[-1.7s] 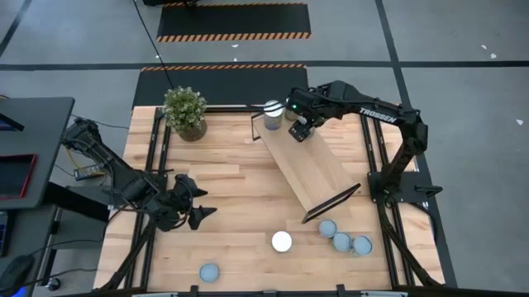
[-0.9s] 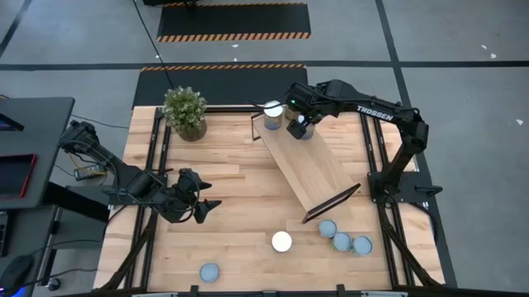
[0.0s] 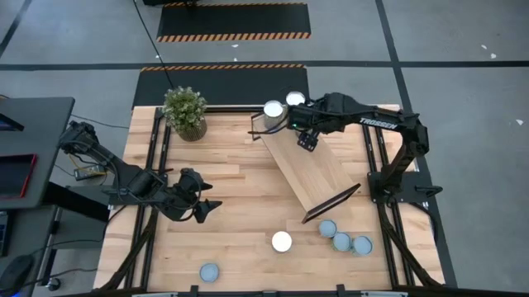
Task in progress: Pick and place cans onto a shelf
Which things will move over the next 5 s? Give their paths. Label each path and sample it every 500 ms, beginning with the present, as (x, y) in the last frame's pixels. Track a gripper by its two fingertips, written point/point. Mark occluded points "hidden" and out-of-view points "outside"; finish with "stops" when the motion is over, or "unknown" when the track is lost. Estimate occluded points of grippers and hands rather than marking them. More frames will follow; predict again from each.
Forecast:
tall can with yellow label: (282, 242) (282, 242) (282, 242) (282, 242) hidden hidden hidden hidden hidden hidden (285, 126)
robot's left gripper: (213, 187)/(222, 202) (213, 187)/(222, 203) (213, 189)/(222, 205) (211, 200)/(218, 217) (210, 204)/(216, 221) (207, 201)/(213, 218) (207, 201)/(213, 218) (207, 196)/(215, 212) stops
robot's right gripper: (308, 133)/(320, 113) (306, 128)/(317, 108) (302, 134)/(314, 113) (277, 206)/(279, 180) (277, 257)/(274, 230) (283, 255)/(278, 230) (279, 251)/(275, 229) (262, 230)/(264, 211) (258, 172)/(268, 156) (268, 143)/(279, 127) (277, 136)/(287, 122)

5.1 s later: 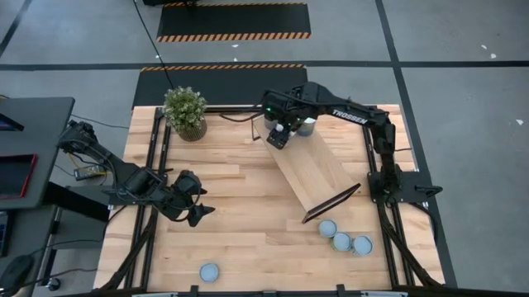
robot's left gripper: (208, 193)/(216, 209) (208, 193)/(216, 209) (208, 193)/(216, 209) (209, 194)/(217, 209) (208, 200)/(214, 217) (205, 205)/(209, 223) stops
robot's right gripper: (277, 137)/(288, 123) (275, 137)/(287, 120) (276, 129)/(287, 109) (281, 132)/(288, 111) (267, 175)/(270, 153) (285, 243)/(287, 217) (323, 267)/(327, 246) (338, 250)/(344, 231) (342, 249)/(350, 228) (337, 249)/(344, 228) (336, 249)/(343, 228)

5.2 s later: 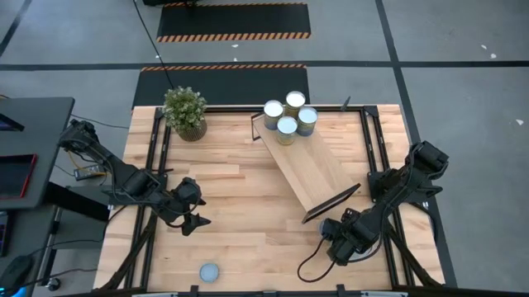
short can with green label: hidden hidden (302, 266) (282, 215) (311, 148) (317, 138) stops
robot's right gripper: (336, 249)/(343, 228) (334, 255)/(338, 240) (307, 271)/(311, 253) (280, 224)/(284, 207) (305, 153)/(314, 140) (312, 145)/(322, 133) (309, 145)/(322, 131) (305, 150)/(317, 133) (299, 211)/(306, 189) (327, 242)/(337, 224) (332, 244)/(342, 224)

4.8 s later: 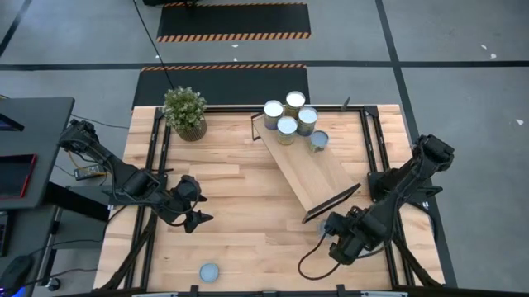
short can with red label: (327, 229) (327, 229) (327, 229) (327, 229) (308, 224) (288, 219) (294, 152) (296, 147) stops
robot's right gripper: (334, 248)/(344, 227) (328, 240)/(338, 220) (321, 234)/(332, 216) (320, 234)/(329, 218) (323, 252)/(329, 238) (284, 230)/(288, 212) (284, 158)/(293, 144) (288, 154)/(298, 139) (293, 158)/(304, 138) (323, 159)/(332, 141) (323, 149)/(333, 133)

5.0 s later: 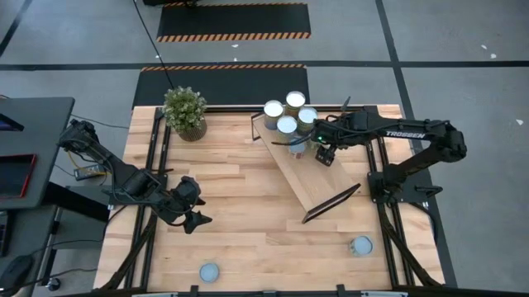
robot's right gripper: (323, 149)/(333, 133) (321, 170)/(330, 153) (347, 243)/(349, 221) (360, 251)/(370, 231) (358, 251)/(368, 232) (357, 251)/(367, 232) (368, 257)/(368, 234) (379, 258)/(366, 238) (377, 254)/(365, 235) (362, 259)/(354, 243) (323, 238)/(322, 219)

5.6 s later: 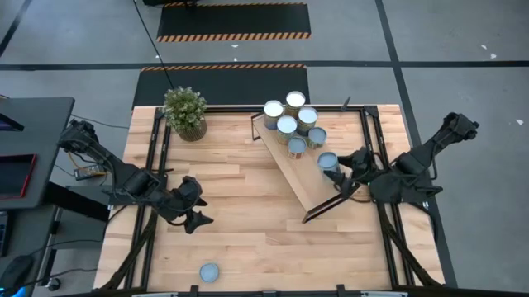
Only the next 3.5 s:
robot's left gripper: (207, 206)/(214, 221) (208, 205)/(214, 220) (207, 207)/(213, 222) (207, 207)/(213, 222) (206, 211)/(212, 226) (206, 211)/(212, 226) (199, 237)/(199, 255) (191, 253)/(191, 276)
robot's right gripper: (324, 171)/(332, 158) (318, 166)/(326, 155) (317, 166)/(326, 147) (318, 156)/(330, 137) (320, 148)/(333, 131) (322, 143)/(335, 126) (318, 136)/(331, 117) (294, 156)/(305, 133)

